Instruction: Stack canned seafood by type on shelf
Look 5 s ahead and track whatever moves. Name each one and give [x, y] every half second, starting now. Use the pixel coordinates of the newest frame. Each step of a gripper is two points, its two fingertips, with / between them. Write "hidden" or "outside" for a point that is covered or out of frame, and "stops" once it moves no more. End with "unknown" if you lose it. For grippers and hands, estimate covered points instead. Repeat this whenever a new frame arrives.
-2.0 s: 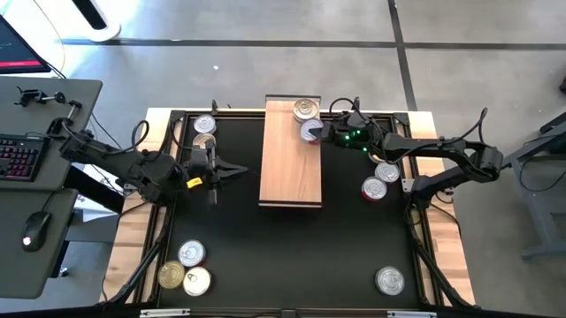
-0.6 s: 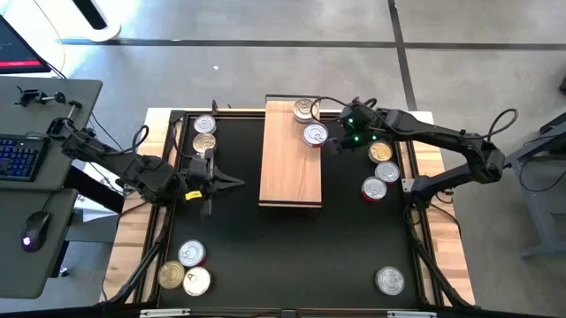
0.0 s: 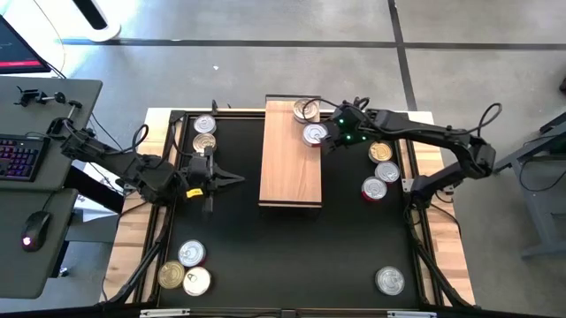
red can with silver lid: [373, 189] [373, 189] [373, 189] [373, 189] [373, 189] [373, 193] [365, 215] [334, 246] [293, 260] stops
left gripper: [245, 178]/[243, 181] [245, 178]/[243, 181] [245, 180]/[243, 183] [247, 177]/[245, 179] [254, 181]/[253, 184] [269, 207]/[268, 210] [244, 253]/[243, 256] [226, 278]/[224, 281] [254, 273]/[252, 276] [273, 266]/[272, 270] [278, 258]/[277, 261]
right gripper: [318, 125]/[320, 146] [316, 122]/[316, 143] [332, 126]/[331, 148] [358, 154]/[353, 174] [367, 175]/[363, 193] [369, 181]/[365, 200] [361, 204]/[360, 225] [329, 236]/[332, 258] [296, 250]/[299, 271] [307, 258]/[310, 269] [300, 251]/[301, 271]

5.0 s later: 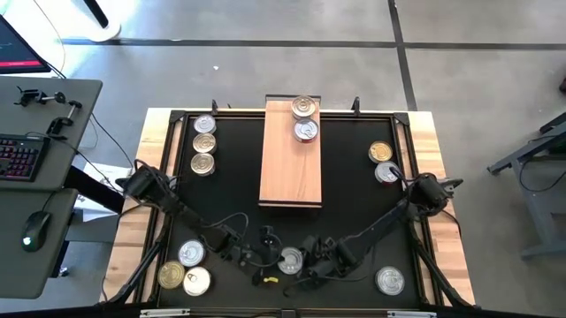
red can with silver lid: [290, 261] [287, 260] [285, 262] [289, 258] [293, 253] [295, 244] [292, 239] [273, 237] [272, 213] [285, 176] [299, 139]
left gripper: [278, 258]/[277, 261] [276, 257]/[275, 261] [273, 258]/[272, 261] [257, 258]/[256, 262] [240, 259]/[239, 262] [221, 262]/[220, 266] [211, 270]/[209, 273] [206, 264]/[204, 266] [219, 243]/[217, 246] [243, 218]/[241, 221] [267, 194]/[265, 196]
right gripper: [300, 251]/[301, 271] [294, 248]/[296, 271] [288, 252]/[293, 271] [290, 247]/[294, 267] [292, 243]/[295, 263] [292, 234]/[297, 254] [288, 229]/[293, 249] [271, 227]/[276, 246] [270, 204]/[274, 222] [284, 170]/[288, 184] [299, 135]/[302, 147]

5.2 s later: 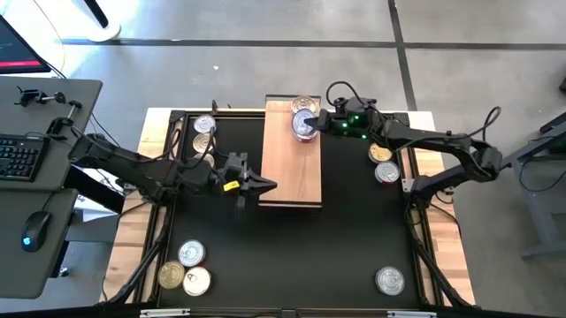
left gripper: [277, 184]/[275, 186] [277, 191]/[275, 194] [276, 193]/[274, 196] [276, 193]/[274, 196] [276, 193]/[274, 196] [276, 193]/[274, 196] [276, 193]/[274, 196] [276, 193]/[274, 196] [276, 194]/[274, 197] [272, 198]/[270, 200] [258, 201]/[257, 203]
right gripper: [304, 121]/[308, 132] [302, 119]/[307, 131] [302, 120]/[306, 130] [302, 119]/[307, 130] [302, 119]/[309, 133] [300, 118]/[308, 133] [304, 114]/[314, 132] [306, 113]/[316, 132] [305, 117]/[316, 132] [312, 117]/[322, 132] [336, 119]/[340, 135]

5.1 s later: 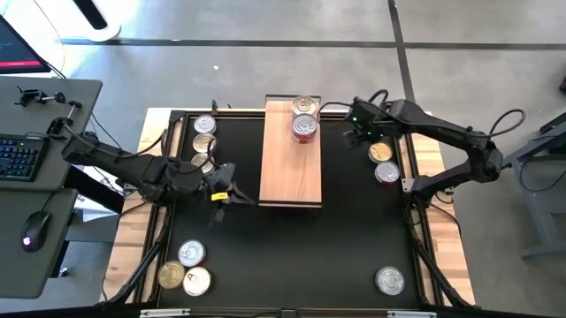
green can with gold lid: [380, 153] [380, 153] [380, 153] [367, 162] [358, 186] [342, 226] [305, 255] [285, 261] [284, 262] stops
left gripper: [256, 201]/[254, 204] [258, 200]/[256, 202] [257, 189]/[256, 192] [259, 188]/[257, 191] [256, 207]/[254, 210] [236, 241]/[234, 243] [228, 266]/[226, 269] [247, 269]/[246, 272] [270, 263]/[269, 267] [271, 260]/[270, 263] [264, 263]/[263, 267]
right gripper: [341, 119]/[344, 136] [356, 126]/[357, 146] [371, 143]/[371, 160] [360, 152]/[360, 170] [352, 176]/[353, 196] [336, 217]/[339, 237] [301, 244]/[306, 266] [290, 256]/[294, 272] [297, 264]/[299, 273] [291, 255]/[293, 273] [290, 257]/[292, 271]

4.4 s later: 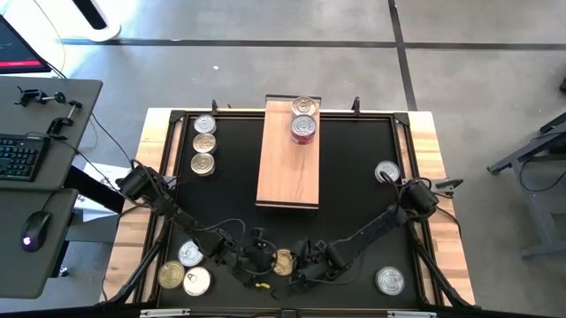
green can with gold lid: [283, 262] [280, 262] [277, 262] [275, 261] [274, 259] [276, 260] [279, 259] [278, 236] [277, 212] [284, 187] [315, 164]
left gripper: [272, 259]/[272, 262] [265, 262]/[264, 266] [258, 266]/[257, 269] [255, 267]/[254, 271] [264, 266]/[263, 269] [248, 269]/[248, 272] [230, 254]/[229, 257] [219, 257]/[218, 260] [209, 260]/[207, 263] [205, 263]/[203, 265] [231, 260]/[230, 263]
right gripper: [291, 254]/[293, 273] [290, 257]/[292, 272] [289, 259]/[291, 270] [289, 262]/[292, 270] [290, 262]/[291, 272] [284, 254]/[279, 270] [282, 252]/[276, 266] [281, 228]/[275, 242] [280, 204]/[274, 218] [286, 180]/[282, 194] [311, 159]/[315, 172]

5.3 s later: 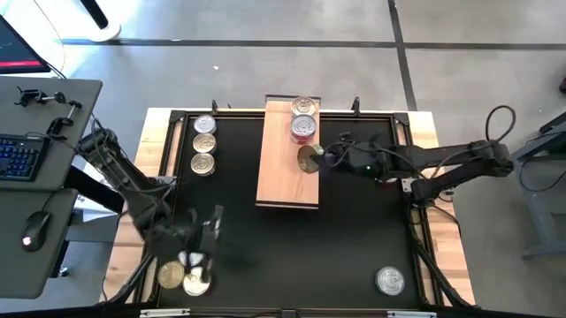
can with pale gold lid: [196, 281] [196, 281] [196, 281] [196, 281] [196, 281] [196, 281] [196, 281] [196, 281] hidden hidden [218, 278]
left gripper: [246, 248]/[244, 251] [263, 223]/[261, 226] [258, 216]/[256, 218] [248, 212]/[246, 215] [238, 209]/[236, 212] [232, 205]/[230, 207] [224, 218]/[221, 225] [195, 264]/[191, 288] [199, 265]/[194, 291] [205, 266]/[197, 292] [223, 266]/[215, 291]
right gripper: [310, 156]/[314, 166] [307, 151]/[311, 163] [306, 149]/[311, 162] [305, 148]/[311, 161] [305, 147]/[311, 161] [305, 145]/[313, 161] [310, 146]/[317, 160] [317, 164]/[314, 175] [317, 176]/[317, 183] [319, 194]/[321, 197] [324, 222]/[325, 224]

